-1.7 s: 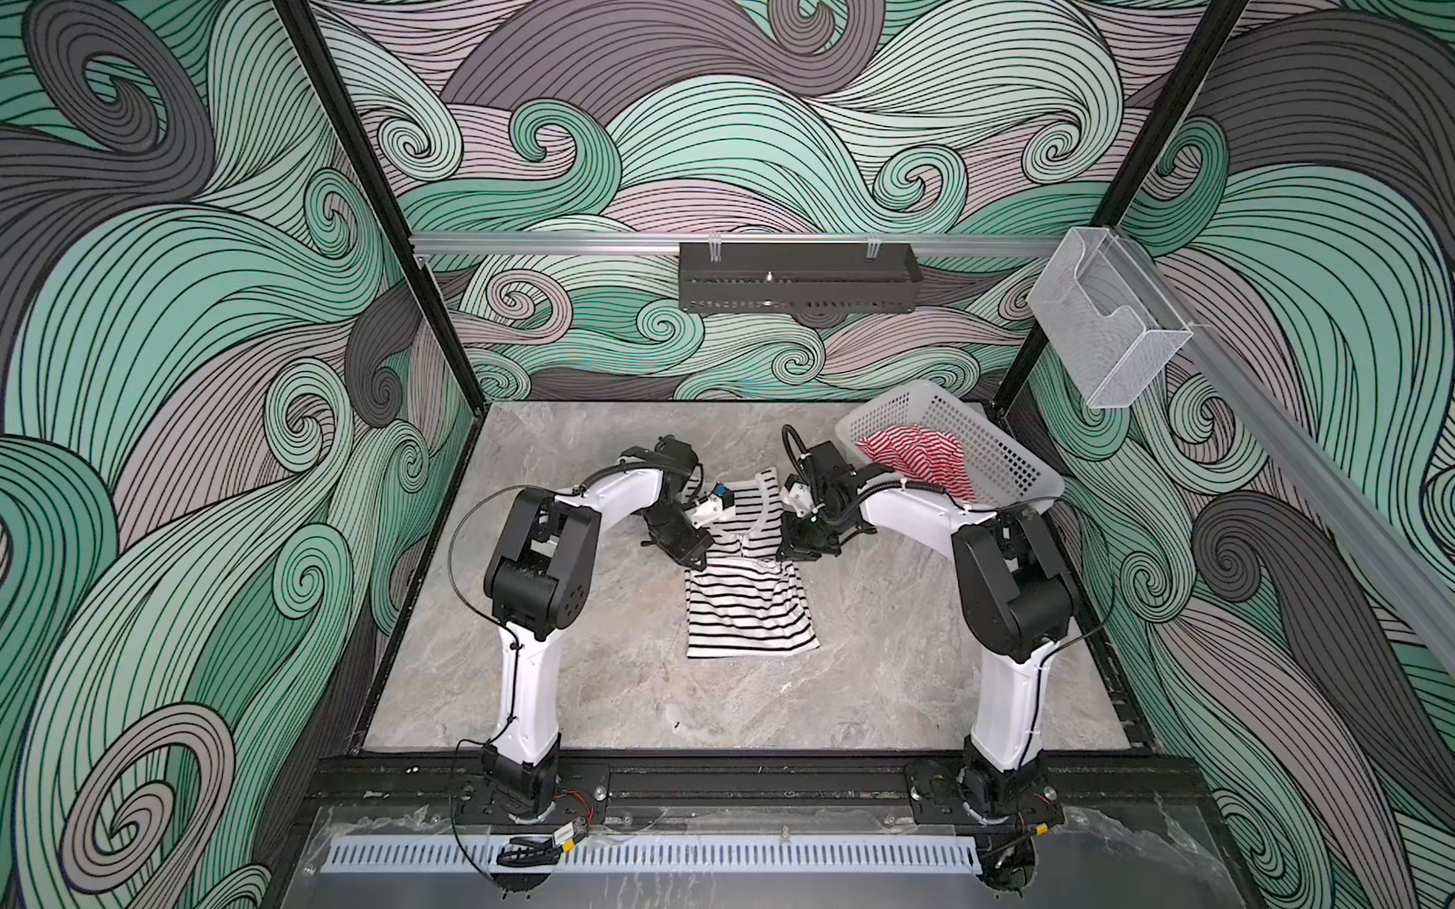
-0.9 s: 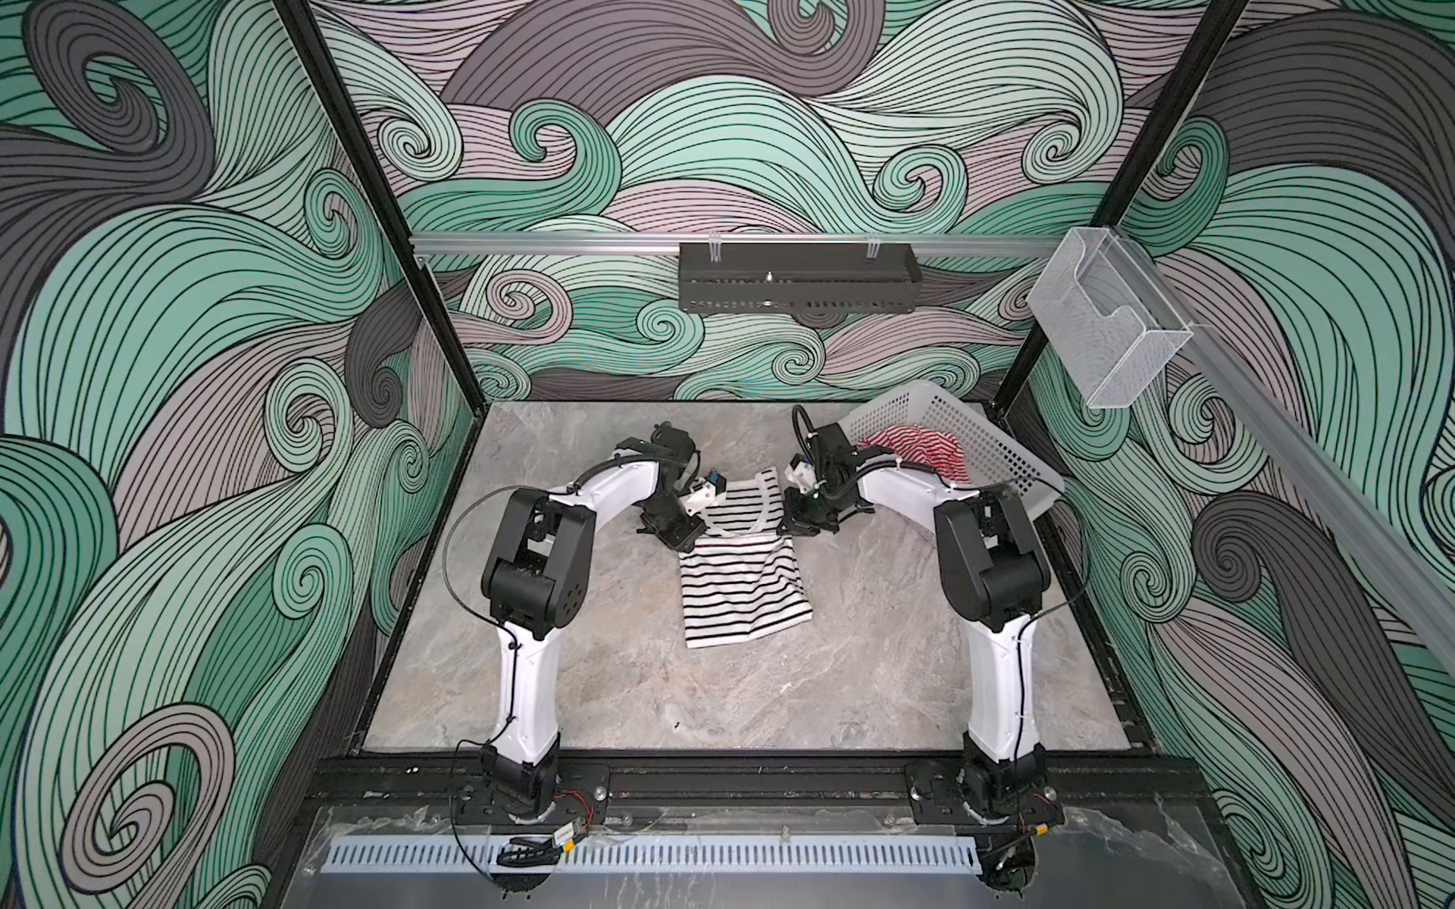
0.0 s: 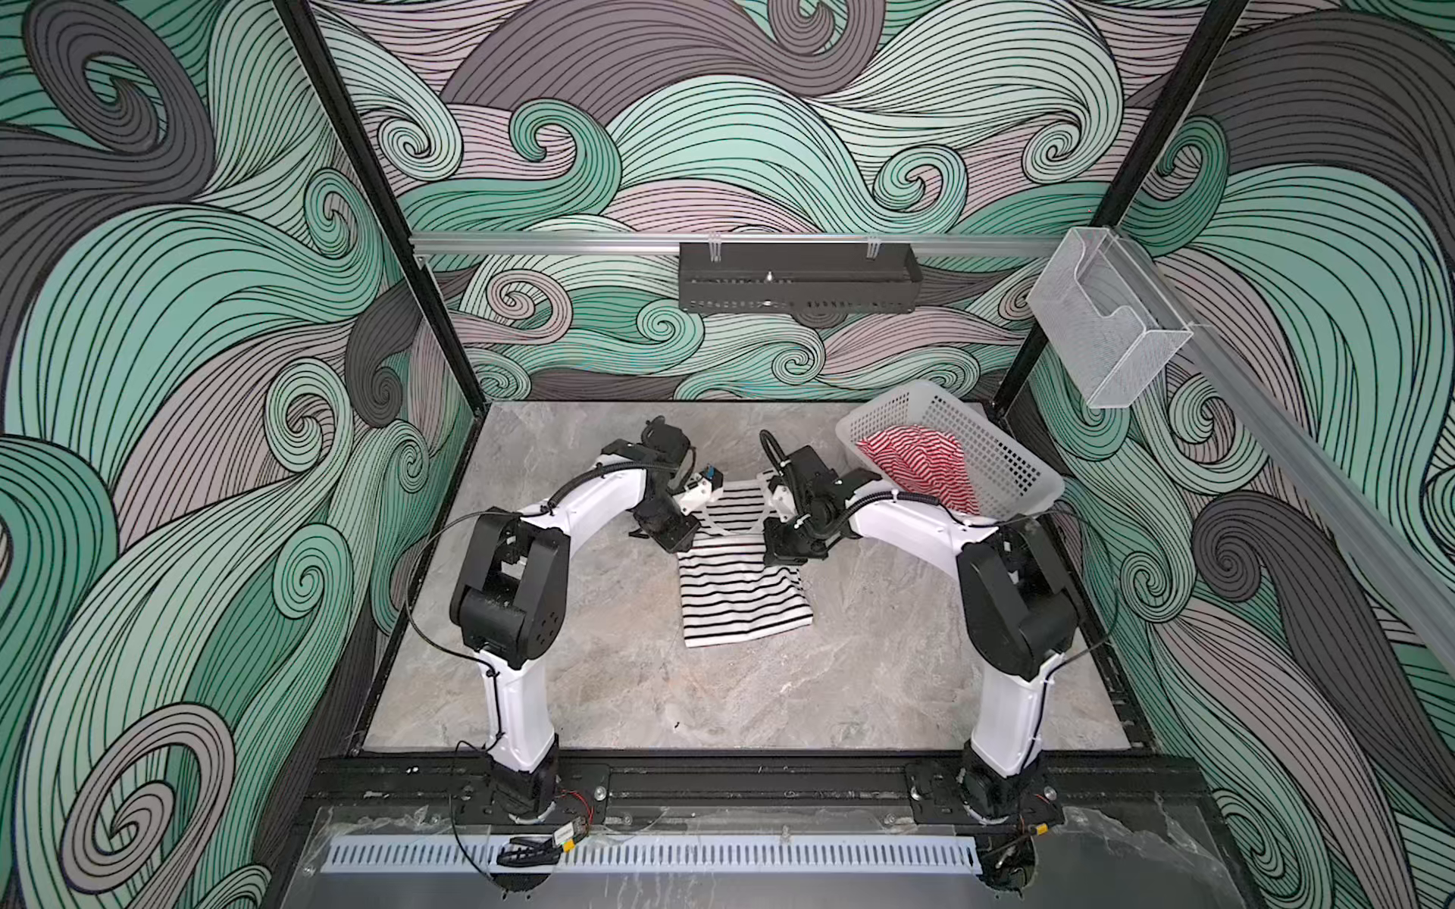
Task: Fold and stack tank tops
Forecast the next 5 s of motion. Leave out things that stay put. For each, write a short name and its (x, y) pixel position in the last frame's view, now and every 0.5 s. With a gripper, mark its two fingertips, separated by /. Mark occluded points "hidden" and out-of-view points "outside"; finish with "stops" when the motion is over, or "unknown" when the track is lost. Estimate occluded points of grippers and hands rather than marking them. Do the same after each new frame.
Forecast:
black-and-white striped tank top: (741, 566) (746, 567) (750, 568) (750, 568) (751, 567) (753, 566) (753, 566) (753, 566) (756, 568) (760, 576) (765, 590)
robot's left gripper: (684, 544)/(691, 550) (703, 595)/(709, 603) (693, 578)/(704, 596) (688, 600)/(697, 627) (698, 605)/(705, 634) (709, 621)/(713, 651) (709, 635)/(711, 663) (713, 643)/(714, 654) (716, 645)/(716, 649) (738, 645)/(738, 645) (741, 675)/(741, 676)
robot's right gripper: (766, 561)/(766, 561) (791, 595)/(792, 595) (787, 577)/(807, 579) (803, 643)/(831, 654) (809, 636)/(832, 650) (811, 630)/(830, 645) (813, 622)/(829, 637) (814, 628)/(830, 642) (822, 630)/(825, 632) (828, 629)/(828, 629) (849, 626)/(849, 626)

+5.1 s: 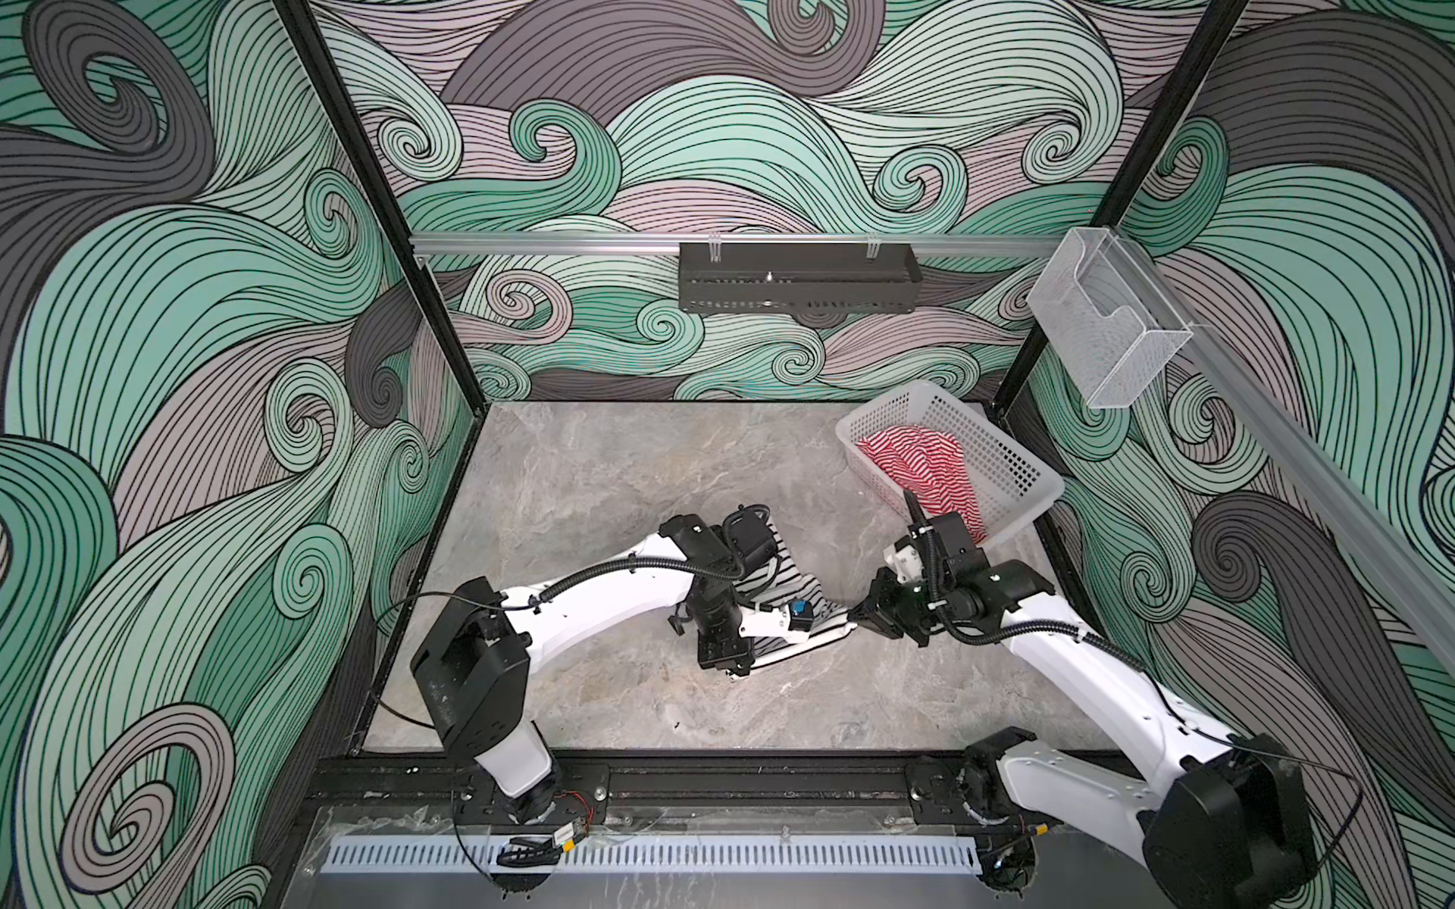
black-and-white striped tank top: (766, 593) (755, 579) (745, 563) (747, 550) (752, 545) (753, 544) (749, 543) (747, 543) (743, 543) (623, 539) (582, 539)
robot's left gripper: (745, 672)/(745, 673) (715, 590)/(716, 591) (683, 544)/(685, 547) (678, 496)/(682, 501) (696, 518)/(701, 523) (702, 527)/(706, 532) (689, 512)/(693, 518) (734, 519)/(739, 527) (712, 547)/(716, 554) (593, 544)/(599, 550) (541, 526)/(548, 530)
robot's right gripper: (849, 617)/(850, 617) (809, 534)/(809, 535) (766, 502)/(766, 502) (778, 504)/(778, 504) (759, 492)/(767, 497) (775, 504)/(776, 504) (783, 501)/(791, 506) (775, 528)/(785, 532) (768, 554)/(776, 557) (647, 549)/(656, 550) (634, 552)/(651, 554)

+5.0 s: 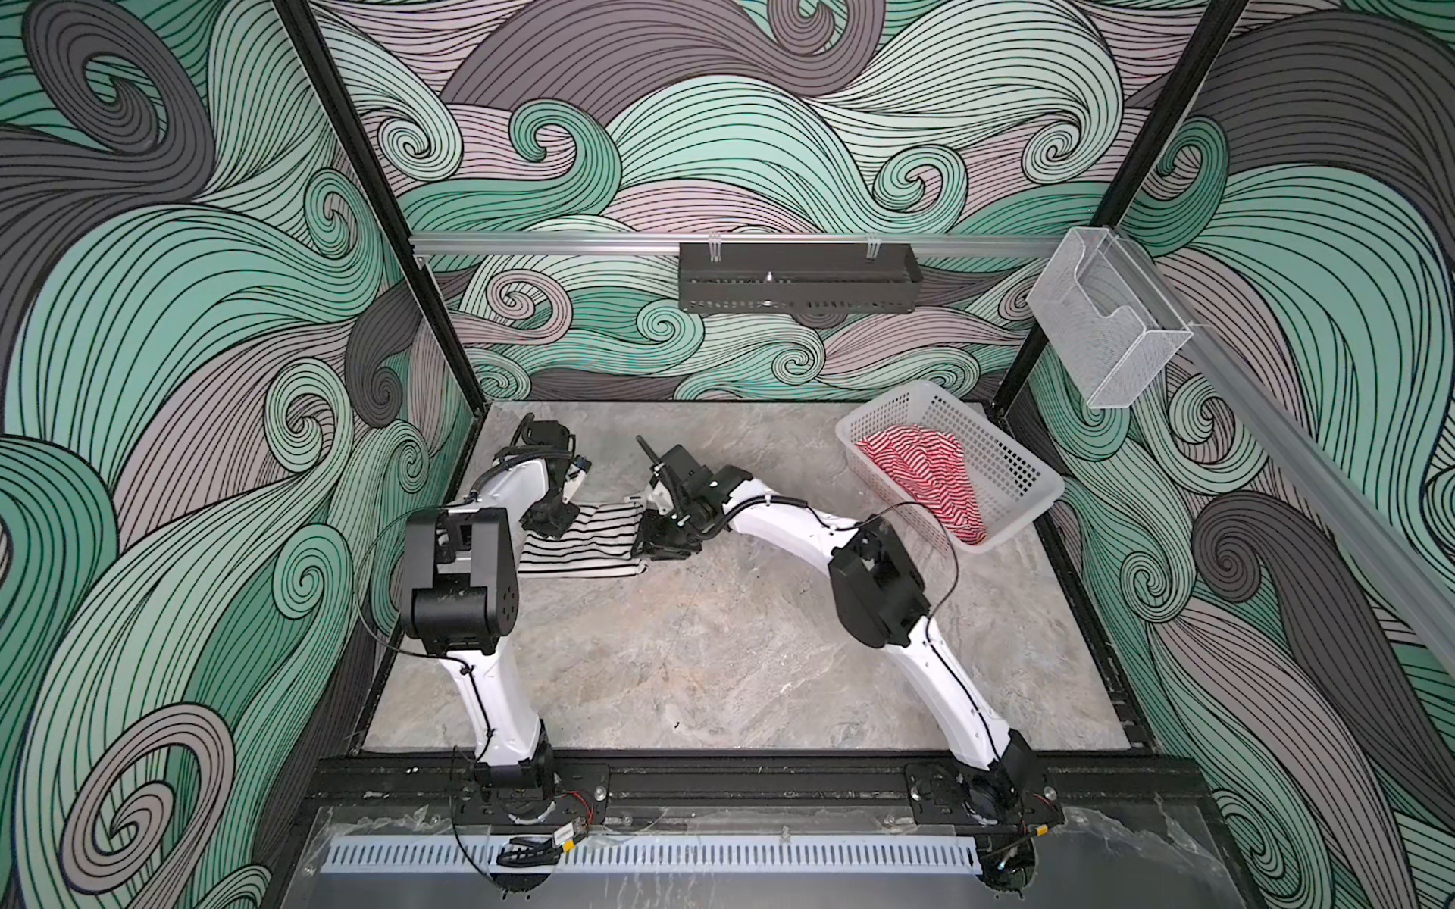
black-and-white striped tank top: (582, 539) (582, 539) (578, 538) (550, 534) (524, 529) (510, 529) stops
red-and-white striped tank top: (928, 475) (928, 475) (936, 471) (948, 454) (953, 448) (953, 448) (951, 455) (950, 464) (927, 455) (842, 469) (778, 496)
white plastic basket: (948, 461) (948, 461) (956, 457) (967, 442) (971, 436) (971, 436) (971, 441) stops
robot's left gripper: (541, 526)/(548, 530) (645, 530)/(652, 536) (633, 546)/(639, 552) (603, 544)/(609, 549) (565, 542)/(572, 547) (560, 542)/(567, 547) (558, 534)/(565, 538) (568, 536)/(575, 539) (575, 529)/(582, 533) (571, 508)/(579, 511) (584, 538)/(593, 541)
robot's right gripper: (634, 552)/(652, 554) (792, 484)/(816, 493) (864, 471)/(898, 486) (918, 471)/(954, 490) (944, 458)/(983, 482) (951, 451)/(986, 476) (954, 467)/(955, 468) (969, 439)/(970, 439) (941, 410)/(942, 410) (813, 419)/(814, 419) (690, 497)/(690, 497)

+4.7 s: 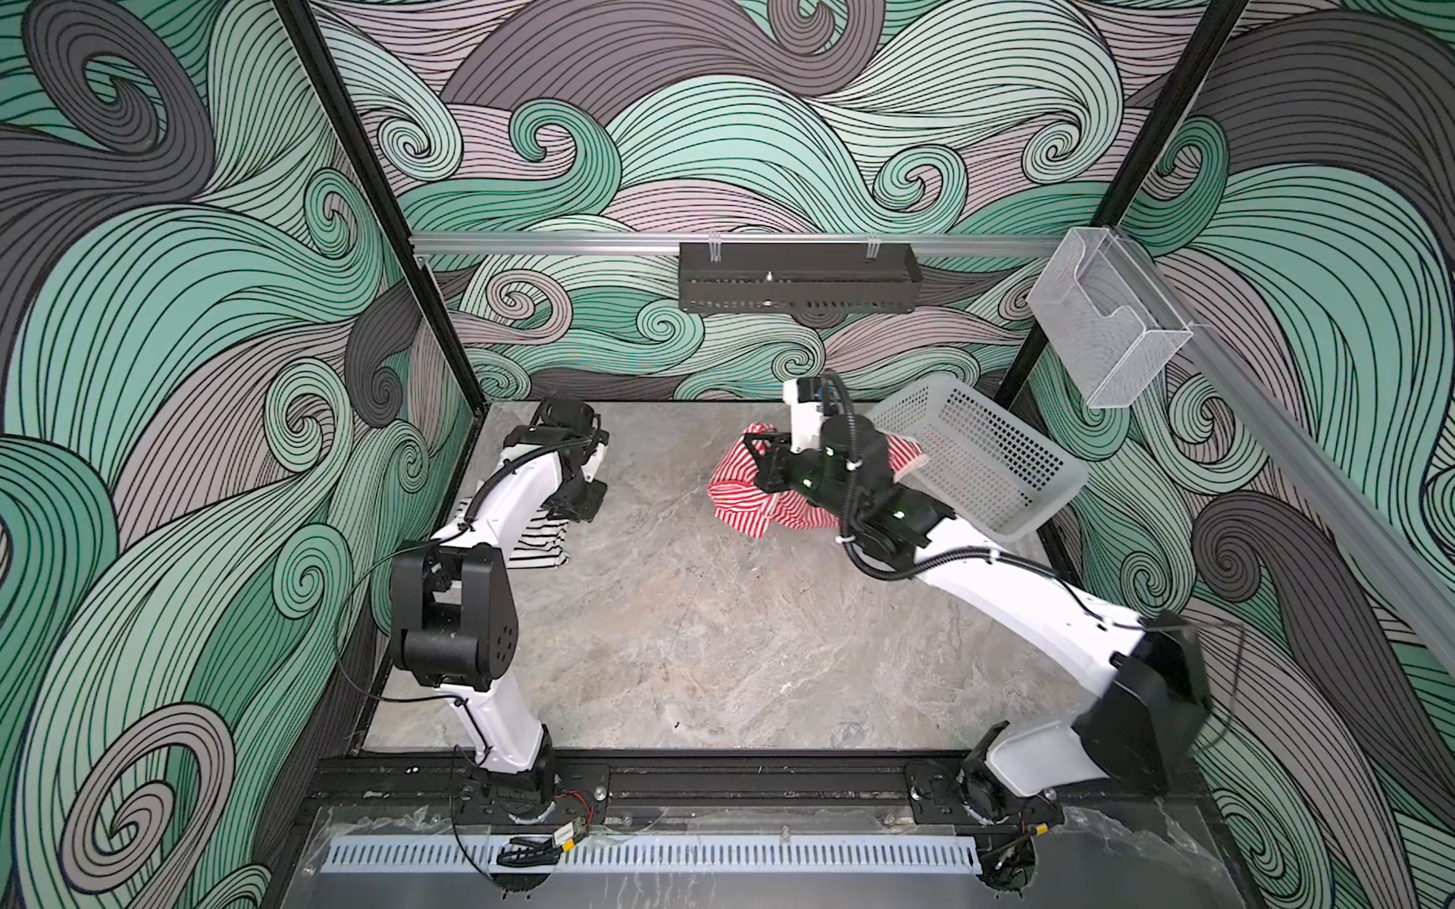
red-and-white striped tank top: (796, 484) (767, 504) (738, 524) (721, 536) (721, 534) (725, 531) (740, 524) (754, 517) stops
robot's left gripper: (572, 509)/(581, 512) (599, 545)/(608, 549) (638, 566)/(648, 573) (648, 580)/(649, 581) (638, 561)/(639, 561) (633, 556)/(634, 556) (656, 567)/(665, 575) (673, 568)/(683, 577) (679, 563)/(689, 571) (682, 565)/(683, 565) (656, 550)/(656, 551)
robot's right gripper: (746, 438)/(747, 438) (660, 533)/(674, 530) (746, 523)/(769, 527) (786, 525)/(814, 534) (796, 519)/(797, 519) (813, 433)/(814, 434) (787, 469)/(820, 463) (777, 542)/(797, 544) (768, 569)/(789, 573) (770, 569)/(793, 576) (756, 555)/(771, 564)

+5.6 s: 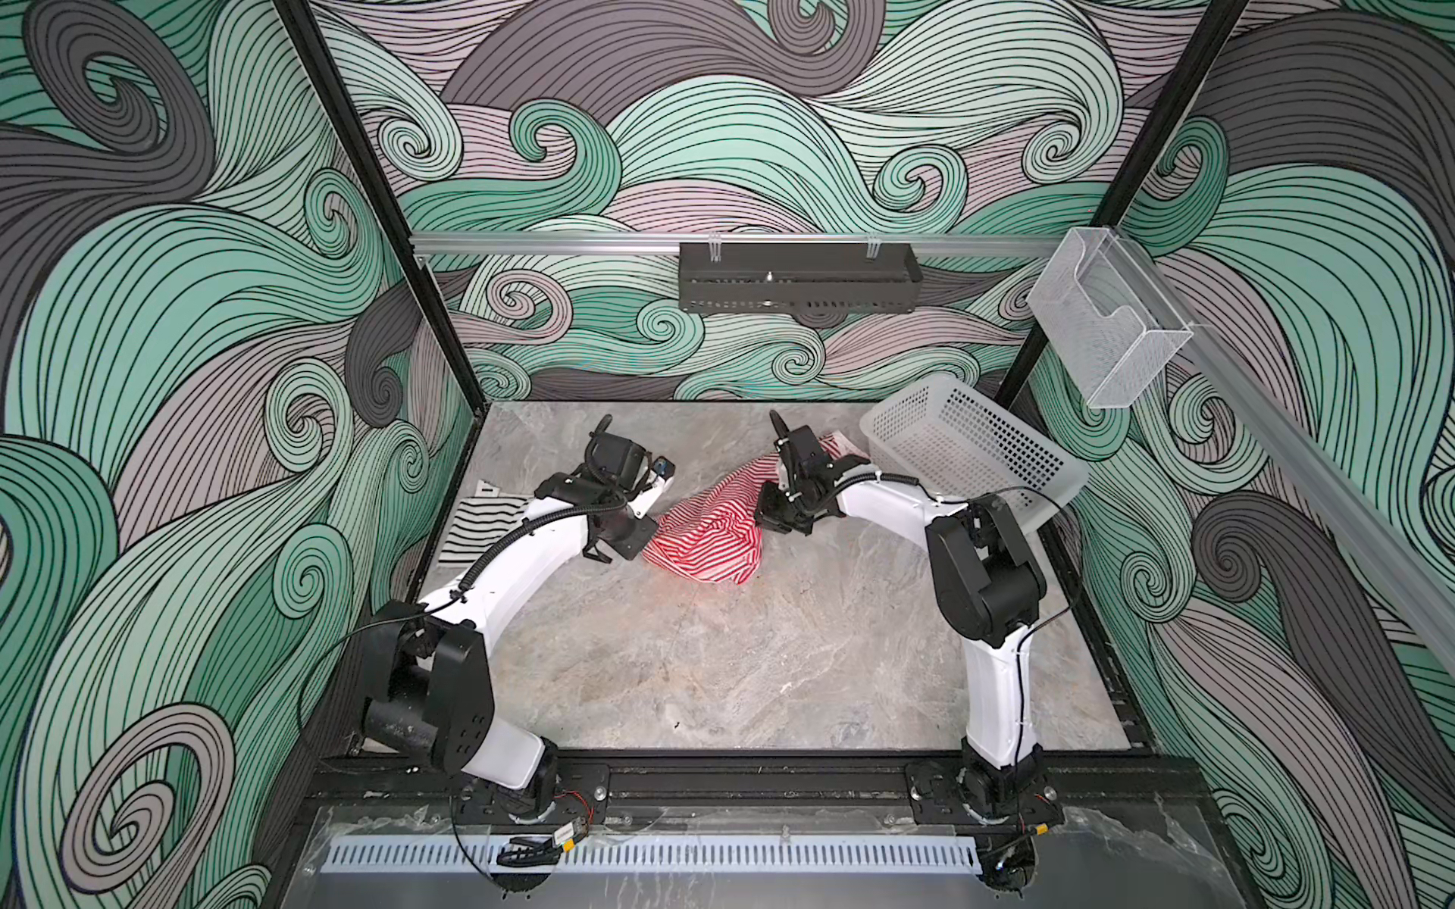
red-and-white striped tank top: (734, 518) (719, 516) (706, 550) (702, 552) (702, 552) (702, 552) (702, 552) (699, 532) (696, 501) (697, 531) (696, 508)
robot's left gripper: (631, 529)/(632, 529) (591, 517)/(592, 517) (572, 572)/(573, 572) (567, 572)/(567, 572) (567, 574)/(567, 574) (568, 575)/(568, 575) (568, 576)/(569, 576) (571, 524)/(571, 524) (531, 382)/(532, 382) (486, 374)/(487, 374) (595, 370)/(595, 370)
robot's right gripper: (758, 522)/(759, 522) (767, 486)/(767, 486) (763, 572)/(783, 570) (766, 564)/(784, 570) (756, 567)/(771, 575) (754, 569)/(769, 577) (756, 577)/(760, 579) (772, 541)/(773, 542) (842, 451)/(843, 451) (892, 443)/(892, 442) (803, 375)/(804, 376)

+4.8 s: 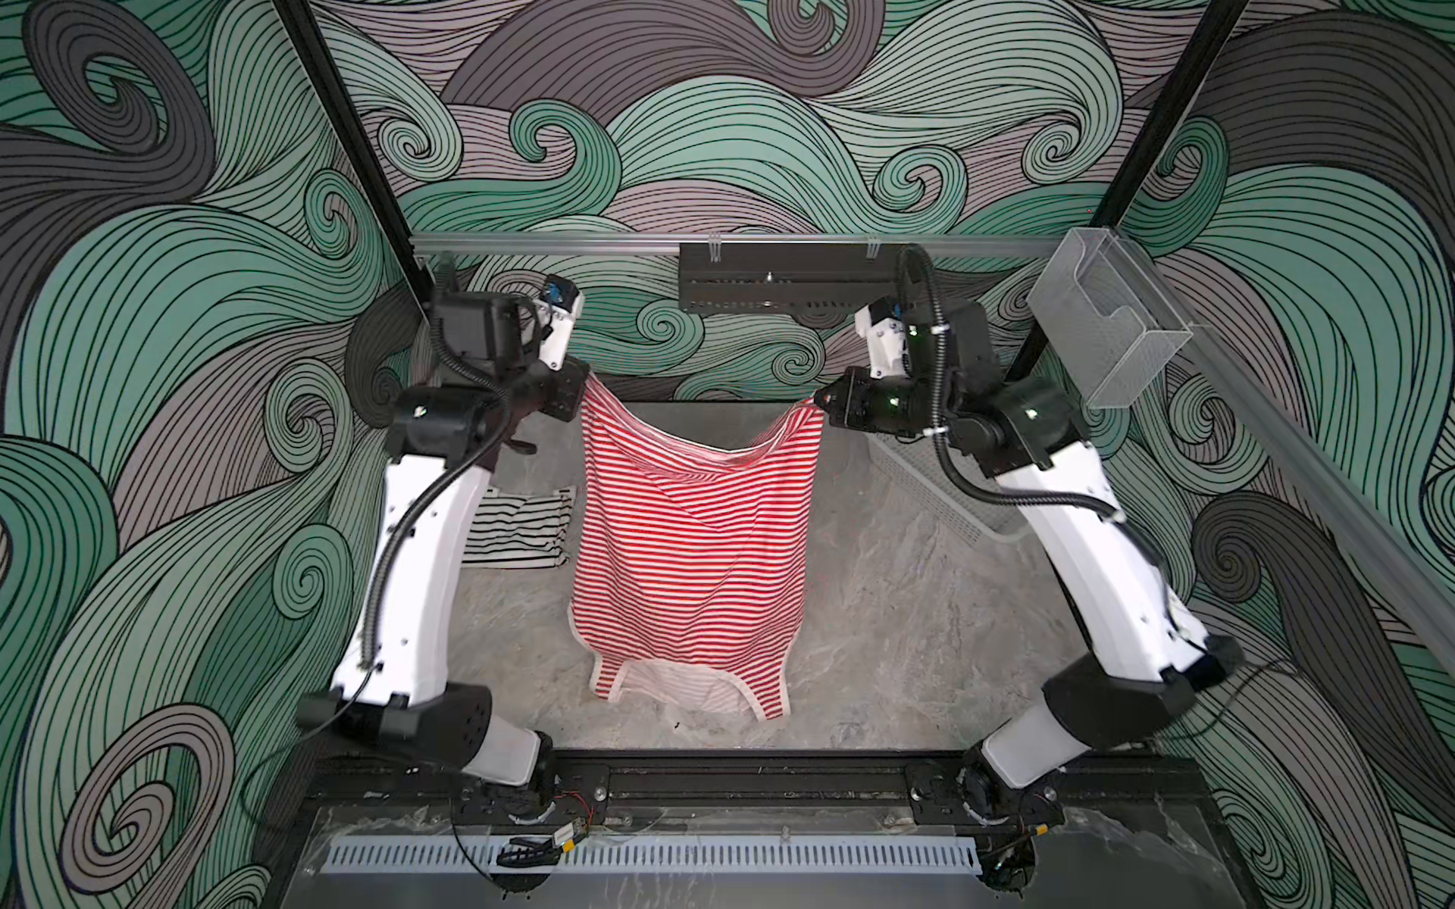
red-and-white striped tank top: (691, 557) (706, 411) (721, 452) (732, 511) (735, 529) (737, 536) (737, 536) (738, 542) (748, 567) (754, 582) (743, 582)
robot's left gripper: (569, 363)/(570, 363) (583, 294)/(584, 294) (604, 481)/(605, 481) (629, 600)/(630, 600) (620, 634)/(623, 639) (615, 581)/(619, 590) (646, 498)/(651, 504) (646, 515)/(650, 520) (646, 565)/(649, 570) (661, 572)/(665, 579) (643, 501)/(646, 506)
robot's right gripper: (820, 396)/(820, 396) (807, 325)/(808, 325) (817, 450)/(818, 450) (836, 577)/(836, 577) (844, 614)/(856, 619) (824, 599)/(831, 601) (793, 622)/(793, 622) (814, 622)/(820, 623) (848, 576)/(856, 579) (835, 543)/(850, 546) (828, 629)/(843, 631)

